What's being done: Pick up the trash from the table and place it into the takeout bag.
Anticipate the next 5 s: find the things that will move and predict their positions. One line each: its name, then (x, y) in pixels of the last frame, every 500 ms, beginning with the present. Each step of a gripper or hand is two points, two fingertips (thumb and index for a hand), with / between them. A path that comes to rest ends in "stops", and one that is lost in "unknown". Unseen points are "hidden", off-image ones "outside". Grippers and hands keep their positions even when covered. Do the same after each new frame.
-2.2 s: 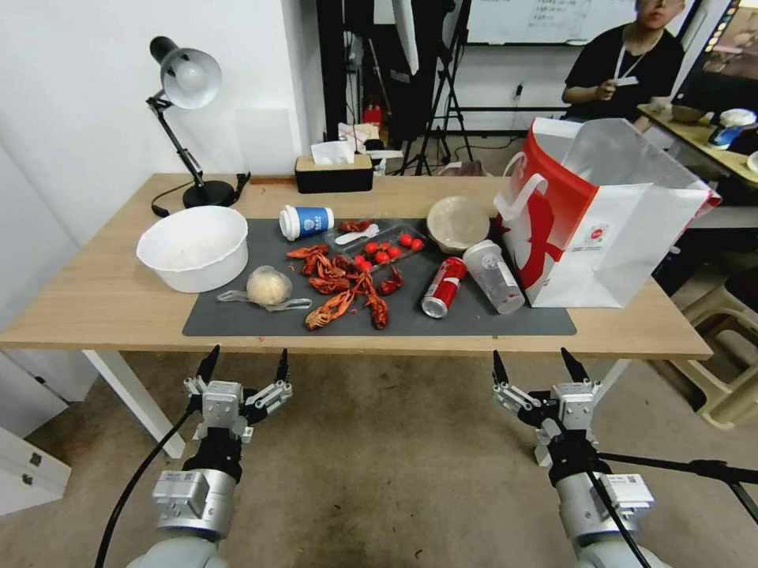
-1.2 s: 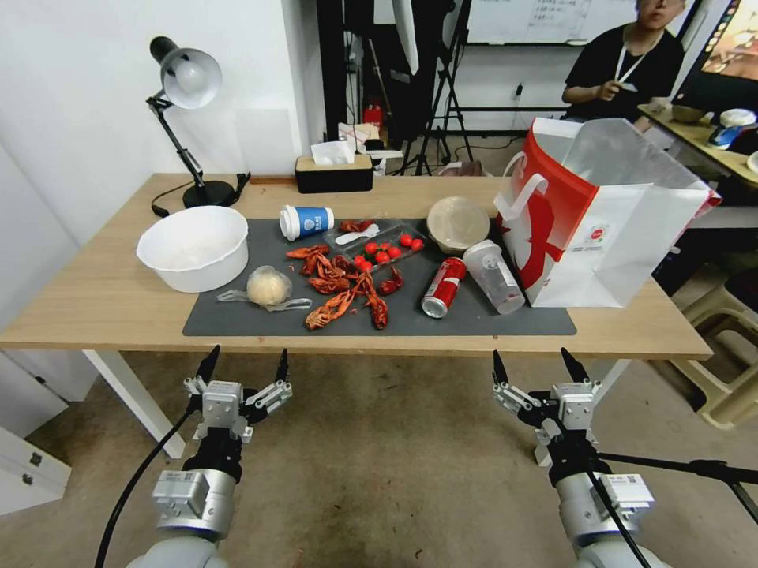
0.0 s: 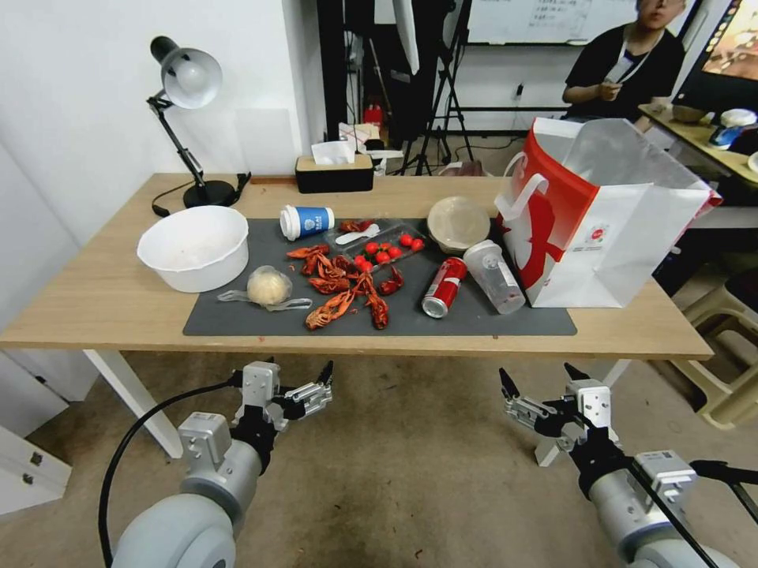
hand on the left: (616, 83)/(621, 86) (617, 83)/(622, 87) (618, 84)/(624, 87) (617, 85)/(624, 89) (616, 86)/(623, 91) (614, 88)/(620, 95) (616, 97)/(621, 104) (622, 103)/(627, 110) (622, 98)/(626, 106) (608, 78)/(609, 80) (590, 57)/(585, 54)
robot's right gripper: (564, 366)/(502, 371) (565, 364)/(502, 370) (566, 364)/(503, 370) (566, 363)/(502, 369) (563, 359)/(500, 365) (531, 311)/(477, 316) (482, 290)/(431, 290) (474, 289)/(423, 284) (469, 291)/(420, 283) (469, 293)/(421, 285) (465, 298)/(423, 289)

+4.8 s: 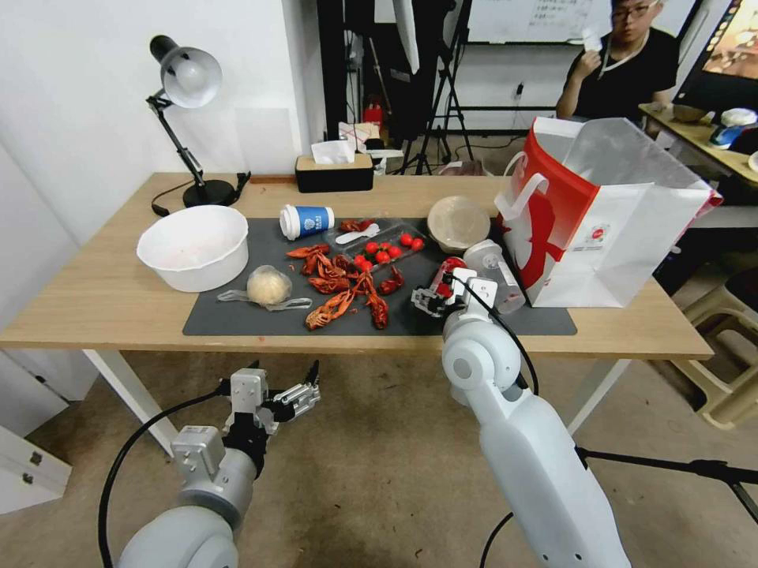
red soda can: (444, 286) (444, 283) (457, 231) (540, 165) (640, 97) hidden hidden hidden hidden hidden hidden
hand on the left: (596, 52)/(591, 50) (582, 65)/(577, 62) (581, 70)/(575, 66) (583, 80)/(584, 77) (586, 91)/(596, 90) (586, 85)/(597, 85) (585, 78)/(598, 81) (585, 76)/(599, 77) (586, 79)/(603, 74) (581, 78)/(598, 71) (578, 75)/(595, 70)
robot's right gripper: (469, 296)/(421, 287) (457, 296)/(430, 290) (461, 261)/(439, 260) (519, 136)/(505, 137) (635, 117)/(631, 116) (658, 140)/(625, 135) (659, 147)/(594, 136) (627, 119)/(561, 116) (580, 165)/(519, 175) (551, 260)/(491, 271) (556, 335)/(497, 338)

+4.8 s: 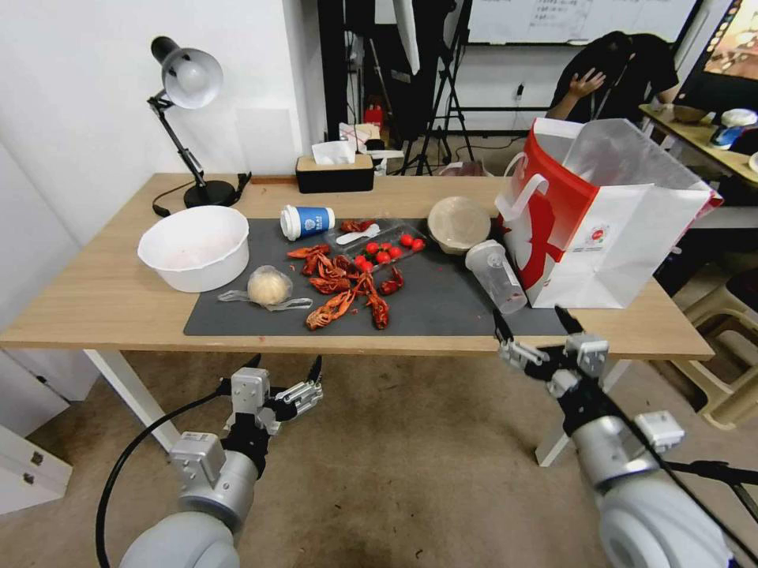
clear plastic cup with lid: (496, 277) (496, 277) (496, 277) (496, 277) (496, 277) (496, 277) (496, 277) (492, 266) (486, 248) (558, 171) (616, 109)
hand on the left: (577, 75)/(593, 69) (581, 77)/(597, 73) (579, 77)/(595, 75) (578, 76)/(594, 75) (577, 75)/(594, 75) (576, 73)/(593, 75) (582, 81)/(601, 84) (586, 84)/(606, 88) (589, 84)/(609, 88) outside outside
robot's left gripper: (263, 357)/(320, 358) (254, 358)/(312, 359) (253, 360)/(311, 360) (252, 360)/(311, 360) (247, 360)/(307, 359) (248, 360)/(306, 359) (247, 361)/(306, 360) stops
robot's right gripper: (555, 306)/(496, 312) (554, 354)/(496, 357) (551, 349)/(493, 354) (548, 285)/(494, 294) (533, 252)/(484, 265) (526, 267)/(480, 279) (524, 274)/(478, 285) (503, 283)/(473, 289) (496, 264)/(474, 269) (540, 170)/(514, 177) (632, 133)/(601, 132)

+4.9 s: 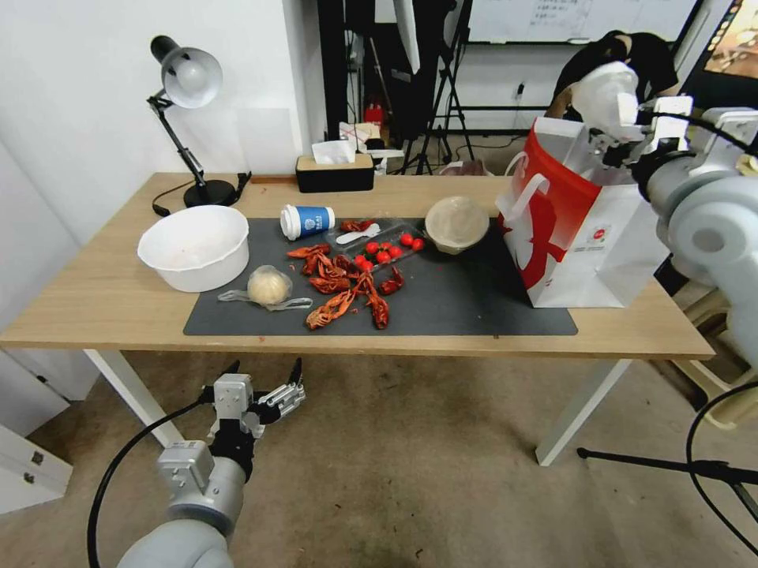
robot's right gripper: (627, 126)/(595, 126) (632, 149)/(588, 147) (644, 150)/(579, 147) (625, 136)/(561, 136) (560, 143)/(502, 157) (543, 230)/(488, 247) (553, 309)/(498, 317) (551, 339)/(497, 344) (548, 355)/(493, 358) (543, 345)/(490, 342) (519, 311)/(480, 294)

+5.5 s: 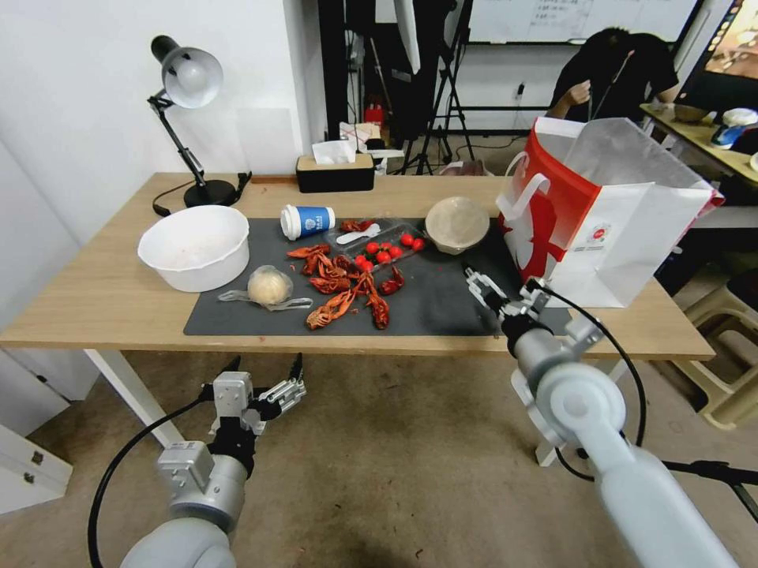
beige paper bowl: (457, 225) (457, 225) (457, 225) (457, 225) (462, 223) (469, 212) (473, 196) (461, 204) (452, 199) (522, 118) (608, 90)
robot's left gripper: (243, 359)/(301, 356) (240, 359)/(299, 355) (236, 360)/(295, 356) (231, 359)/(290, 354) stops
robot's right gripper: (495, 291)/(466, 264) (478, 280)/(453, 249) (465, 258)/(441, 225) (460, 256)/(441, 224) (456, 247)/(448, 233) (458, 239)/(457, 239) (471, 228)/(471, 228) (461, 243)/(461, 243) (458, 237)/(458, 237) (539, 154)/(539, 154) (622, 129)/(621, 129)

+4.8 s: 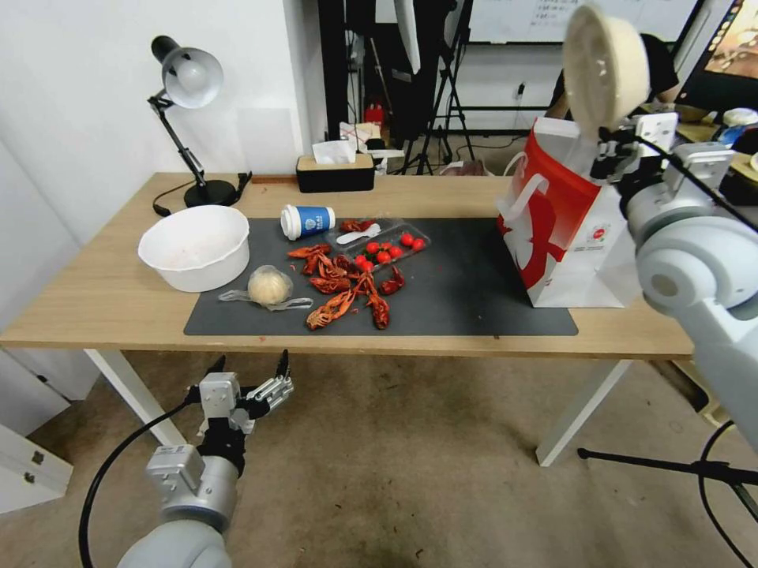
beige paper bowl: (605, 72) (614, 125) hidden hidden hidden hidden hidden hidden hidden hidden hidden
robot's left gripper: (227, 358)/(287, 352) (230, 358)/(290, 353) (231, 356)/(291, 352) (228, 356)/(289, 351) (228, 353)/(289, 348) (230, 350)/(291, 345) (232, 351)/(292, 347) (232, 352)/(292, 348) (231, 351)/(291, 347) (226, 345)/(286, 340) (217, 315)/(275, 309)
robot's right gripper: (608, 127)/(608, 127) (626, 147)/(615, 147) (639, 149)/(588, 151) (639, 133)/(567, 136) (584, 160)/(520, 169) (569, 235)/(510, 244) (571, 294)/(513, 300) (574, 349)/(518, 350) (565, 363)/(510, 363) (563, 362)/(508, 362) (547, 347)/(494, 349)

